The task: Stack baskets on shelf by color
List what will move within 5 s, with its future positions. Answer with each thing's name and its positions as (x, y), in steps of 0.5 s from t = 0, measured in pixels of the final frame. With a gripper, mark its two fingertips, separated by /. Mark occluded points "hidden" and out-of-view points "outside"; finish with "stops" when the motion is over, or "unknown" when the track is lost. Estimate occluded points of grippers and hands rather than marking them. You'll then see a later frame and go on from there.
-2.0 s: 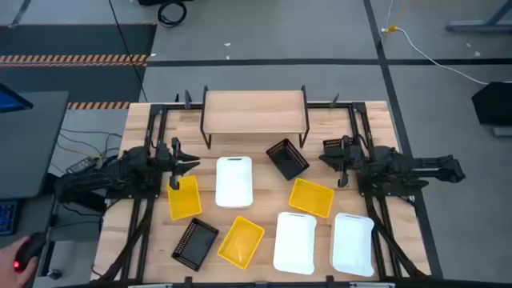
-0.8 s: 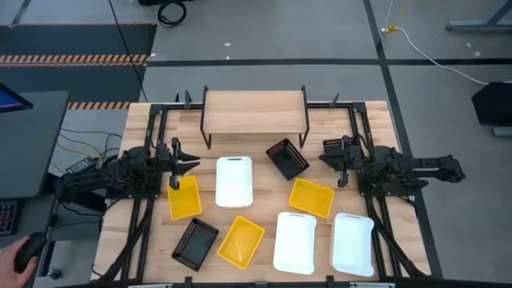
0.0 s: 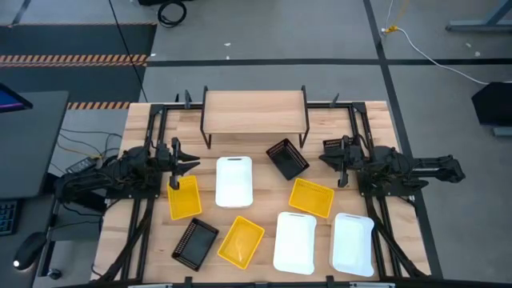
robot's left gripper: (200, 159)/(200, 163) (200, 159)/(200, 163) (200, 156)/(201, 161) (200, 158)/(200, 163) (197, 155)/(197, 158) (198, 152)/(198, 155) (194, 147)/(198, 153) (192, 157)/(198, 165) (187, 172)/(191, 183) stops

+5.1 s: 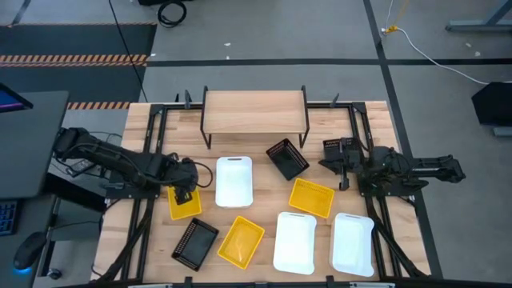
yellow basket: (184, 197) (184, 197) (184, 197) (189, 198) (195, 194) (203, 170) (211, 145) (215, 133) (219, 121) (222, 111) (222, 110)
robot's left gripper: (185, 175)/(189, 186) (184, 174)/(188, 185) (181, 174)/(186, 184) (187, 182)/(187, 182) (192, 178)/(192, 179) (202, 149)/(202, 149) (208, 120)/(208, 121) (218, 105)/(218, 106) (215, 90)/(216, 92) (216, 87)/(217, 91) (223, 103)/(225, 112)

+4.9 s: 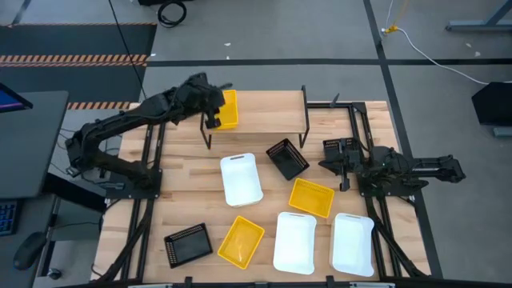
robot's left gripper: (221, 94)/(223, 103) (221, 117)/(223, 127) (224, 118)/(226, 126) (219, 122)/(220, 129) (216, 126)/(217, 132) (216, 125)/(216, 131) (214, 122)/(215, 128) (227, 139)/(228, 146) (210, 177)/(210, 184) (210, 214)/(206, 220) (205, 226)/(202, 235)

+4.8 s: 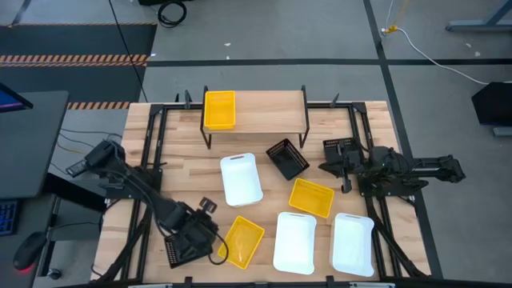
black basket: (188, 245) (188, 245) (189, 246) (186, 231) (191, 214) (197, 198) stops
robot's left gripper: (207, 224)/(202, 231) (192, 224)/(193, 232) (190, 223)/(191, 232) (188, 212)/(190, 218) (193, 183)/(195, 187) (205, 178)/(206, 182) (203, 184)/(203, 185) (189, 204)/(185, 209) (183, 198)/(175, 205) (182, 195)/(174, 202) (180, 203)/(178, 205)

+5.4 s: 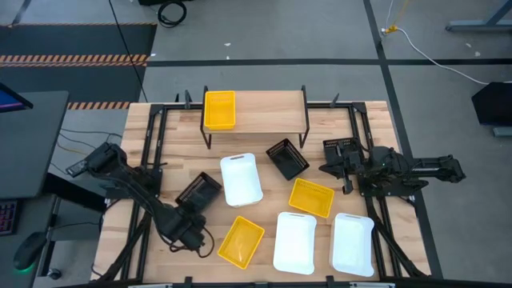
black basket: (198, 193) (219, 183) (241, 157) (262, 131) (262, 110) stops
robot's left gripper: (189, 210)/(189, 211) (212, 201)/(212, 201) (246, 163)/(246, 164) (260, 149)/(260, 150) (261, 129)/(261, 130) (257, 121)/(257, 125) (257, 121)/(257, 126) (269, 130)/(269, 135) (272, 138)/(273, 143) (240, 137)/(241, 141) (223, 142)/(225, 146)
robot's right gripper: (318, 168)/(318, 168) (318, 168)/(318, 168) (318, 168)/(318, 168) (318, 169)/(318, 168) (318, 169)/(318, 168) (318, 169)/(317, 168) (318, 169)/(317, 168) (318, 169)/(318, 168) (317, 161)/(317, 159) (303, 152)/(303, 143) (263, 136)/(264, 128)

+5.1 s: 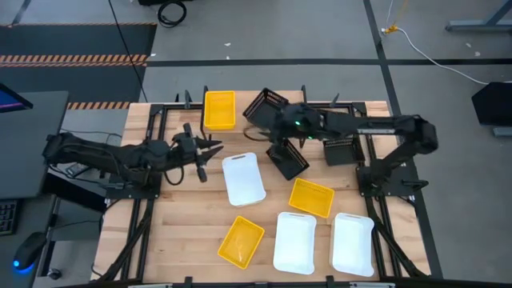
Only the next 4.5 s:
black basket: (266, 109) (266, 109) (266, 109) (266, 109) (268, 110) (270, 112) (273, 113) (277, 112) (281, 112) (285, 112)
robot's left gripper: (222, 142)/(223, 146) (218, 144)/(220, 148) (217, 138)/(219, 142) stops
robot's right gripper: (258, 132)/(259, 124) (252, 126)/(254, 118) (251, 126)/(253, 119) (251, 122)/(254, 115) (253, 125)/(256, 118) (256, 131)/(259, 125) (267, 133)/(270, 126) (276, 132)/(278, 126) (282, 134)/(284, 129) (288, 133)/(290, 129)

